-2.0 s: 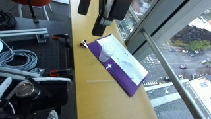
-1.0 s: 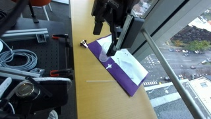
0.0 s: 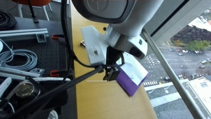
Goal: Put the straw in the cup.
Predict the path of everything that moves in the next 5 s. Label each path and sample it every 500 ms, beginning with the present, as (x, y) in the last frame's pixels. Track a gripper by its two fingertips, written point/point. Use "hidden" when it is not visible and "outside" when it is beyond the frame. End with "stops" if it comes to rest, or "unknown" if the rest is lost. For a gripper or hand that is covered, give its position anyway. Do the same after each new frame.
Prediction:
clear plastic straw: (102, 81) (102, 81) (102, 81) (102, 81) (102, 81) (102, 82) (99, 79) (92, 67) (89, 50) (90, 41) (97, 42)
gripper: (106, 79)/(100, 62) (108, 86)/(103, 71) (106, 89)/(101, 75) (106, 88)/(102, 75) (105, 84)/(103, 77) (106, 82)/(106, 82) (103, 82)/(103, 82) (95, 67)/(95, 67) (94, 39)/(94, 38) (96, 45)/(96, 45) (103, 42)/(103, 42)

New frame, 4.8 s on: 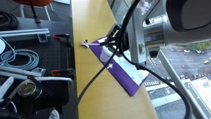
clear plastic straw: (96, 44) (99, 38) (100, 39) (101, 41) (101, 42) (101, 43) (102, 45) (103, 46) (107, 48) (108, 51) (108, 51)
gripper: (100, 45)/(100, 45) (102, 40)/(102, 39) (102, 41)/(102, 41) (103, 42)/(103, 41) (103, 43)/(103, 43) (103, 44)/(103, 44) (104, 46)/(104, 45) (104, 45)/(104, 45) (104, 49)/(108, 43) (108, 49)/(116, 36) (115, 44)/(121, 27)

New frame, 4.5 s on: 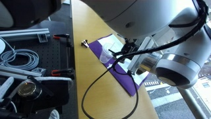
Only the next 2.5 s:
gripper: (109, 49)/(117, 35) (116, 43)/(121, 26) (130, 34)/(128, 13) (147, 38)/(138, 21) (143, 45)/(133, 31) (131, 47)/(123, 34)

